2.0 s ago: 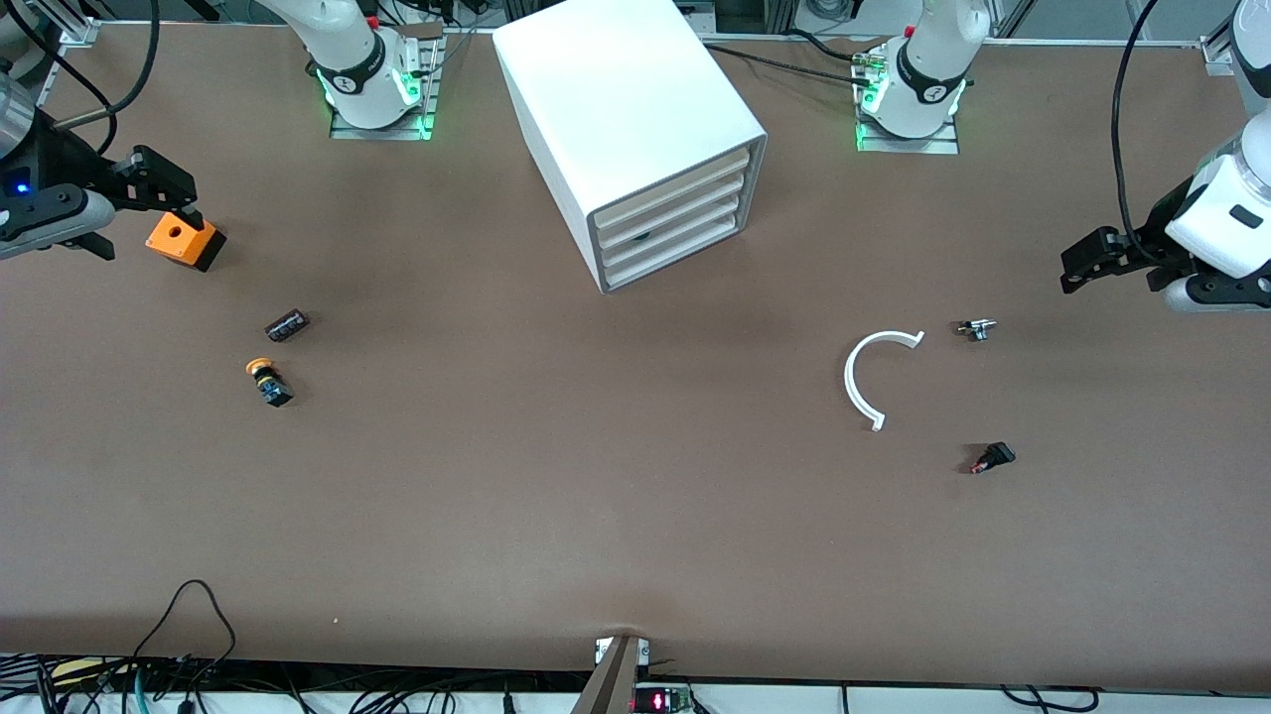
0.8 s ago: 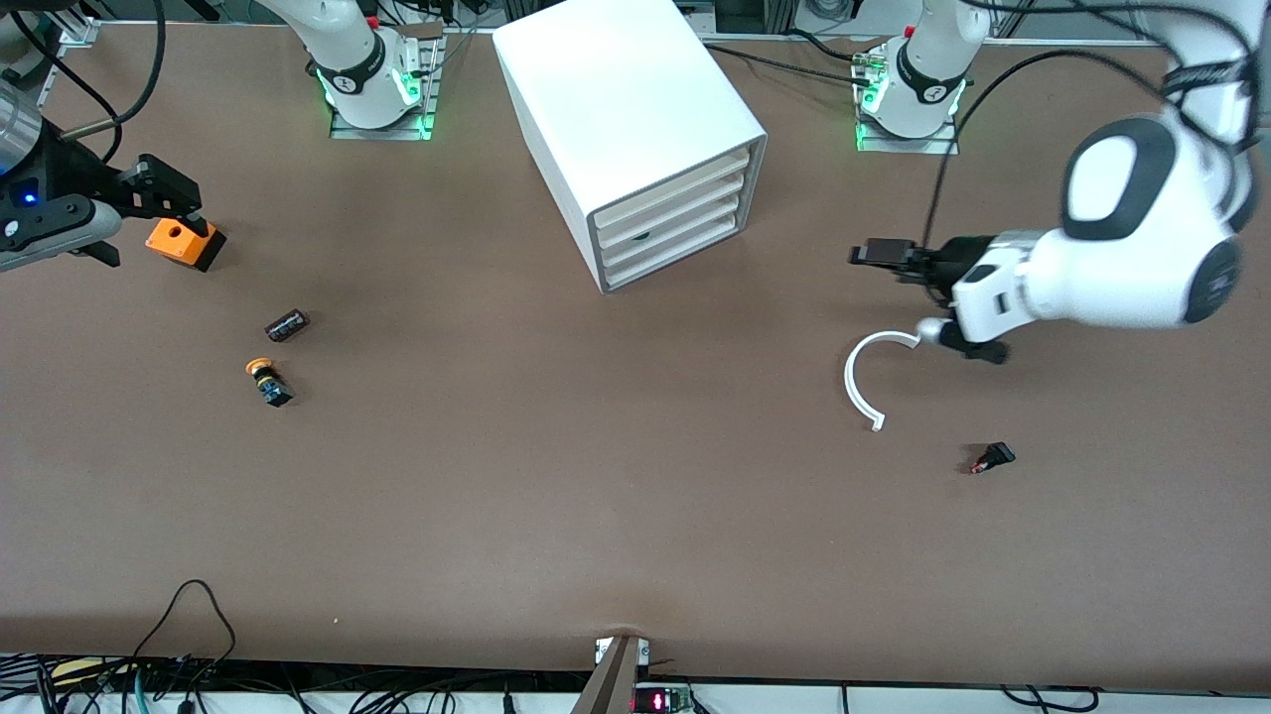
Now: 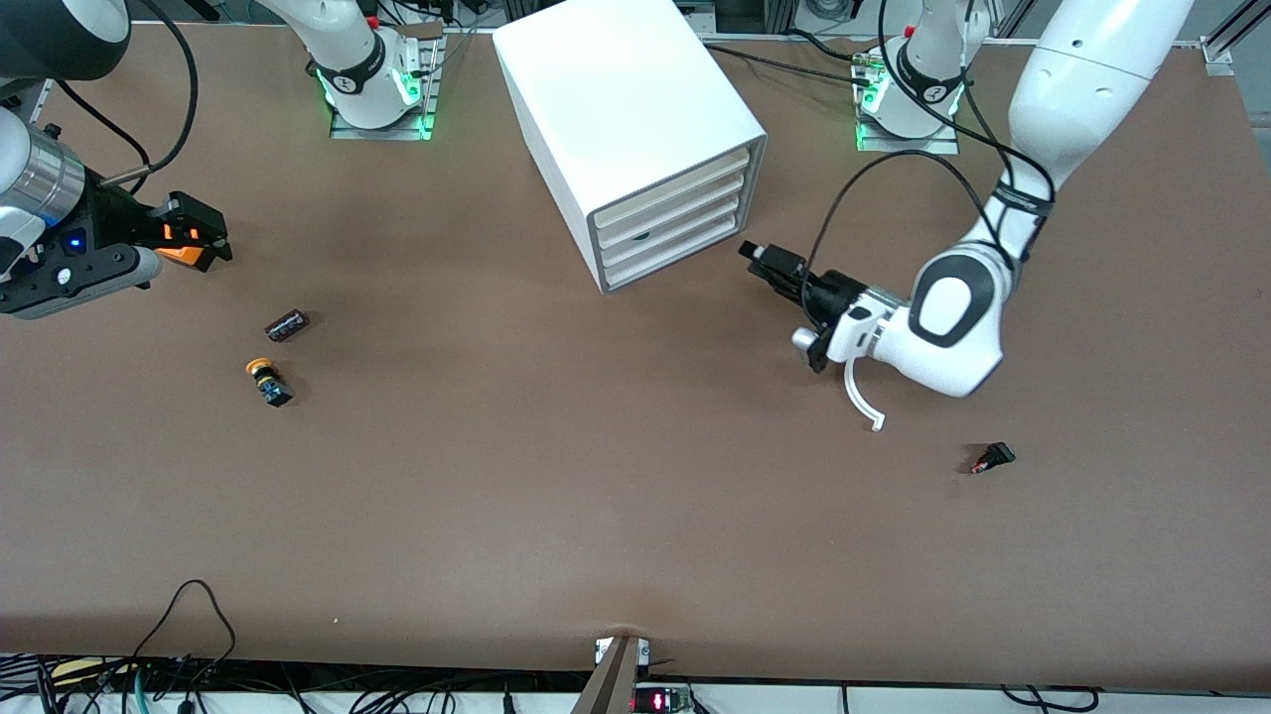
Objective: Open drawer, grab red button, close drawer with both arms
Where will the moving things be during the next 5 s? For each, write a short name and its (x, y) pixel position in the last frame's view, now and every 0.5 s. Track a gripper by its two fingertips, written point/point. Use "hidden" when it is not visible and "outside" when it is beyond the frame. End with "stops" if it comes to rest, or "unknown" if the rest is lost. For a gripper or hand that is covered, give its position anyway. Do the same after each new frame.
white drawer: (649, 180) (649, 180) (649, 180) (649, 180) (649, 180) (657, 193) (672, 215) (688, 239) stops
red push button: hidden hidden hidden hidden hidden (647, 212) (662, 233) (680, 258) stops
robot's left gripper: (741, 247)/(749, 265) (707, 216)/(710, 231) (692, 195)/(693, 210) (680, 188)/(680, 200) (679, 196)/(679, 199) (685, 210)/(685, 213) (707, 248)/(707, 251) (724, 274)/(724, 277) (728, 277)/(729, 285) (775, 289)/(779, 299) (839, 309)/(850, 319)
robot's right gripper: (150, 281)/(225, 255) (151, 281)/(226, 255) (155, 281)/(230, 255) (156, 281)/(231, 255) (167, 284)/(240, 257) (219, 315)/(287, 287) (338, 337)/(408, 324) (505, 333)/(569, 343) (628, 282)/(684, 304) (659, 253)/(711, 279) (669, 247)/(716, 270)

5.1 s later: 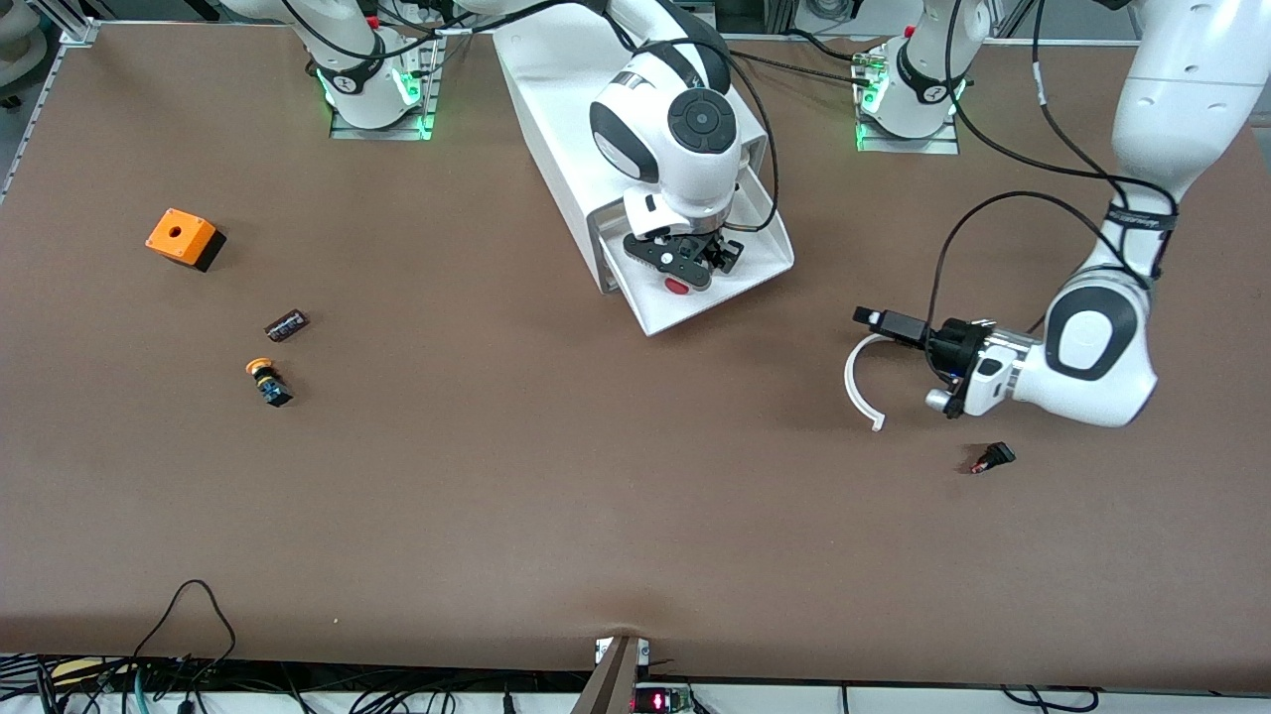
white drawer: (693, 246) (693, 246) (693, 246) (693, 246) (687, 236) (676, 220) (662, 198) (655, 188) stops
red push button: (685, 266) (682, 276) (607, 296) (457, 322) (380, 322) (350, 307) stops
robot's left gripper: (854, 313)/(869, 324) (884, 320)/(922, 325) (856, 338)/(906, 322) (775, 344)/(825, 319) (707, 324)/(754, 300) (676, 297)/(724, 276) (654, 270)/(703, 252) (636, 248)/(686, 231) (635, 245)/(684, 227) (686, 308)/(737, 291) (830, 345)/(887, 335)
robot's right gripper: (672, 251)/(710, 270) (677, 264)/(699, 274) (588, 277)/(615, 285) (425, 318)/(454, 319) (340, 306)/(364, 305) (333, 299)/(355, 298) (331, 300)/(353, 300) (312, 314)/(362, 312) (275, 318)/(335, 305) (199, 304)/(269, 276) (155, 303)/(227, 272)

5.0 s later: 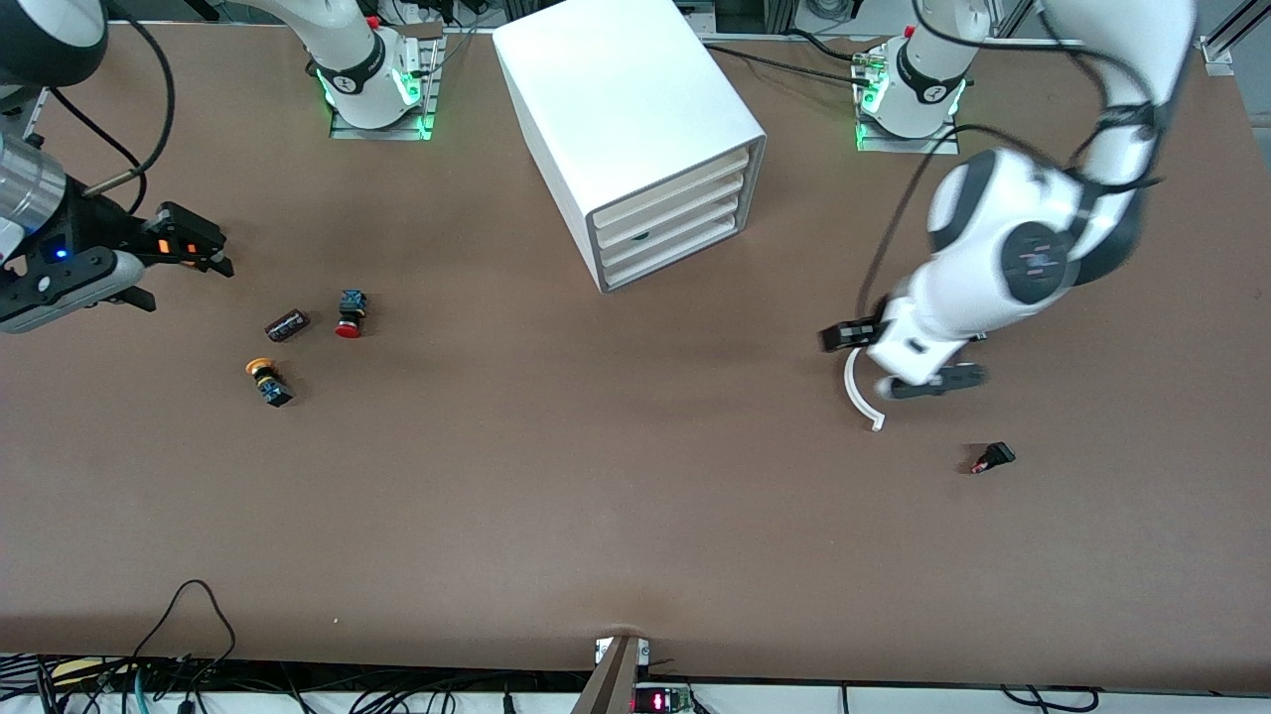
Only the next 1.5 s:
robot's left gripper: (826, 345)/(883, 335) (961, 312)/(1025, 304) (1037, 277)/(1108, 277) (1087, 252)/(1170, 250)
robot's right gripper: (156, 303)/(227, 272) (137, 275)/(206, 242) (109, 268)/(185, 238) (101, 274)/(179, 244)

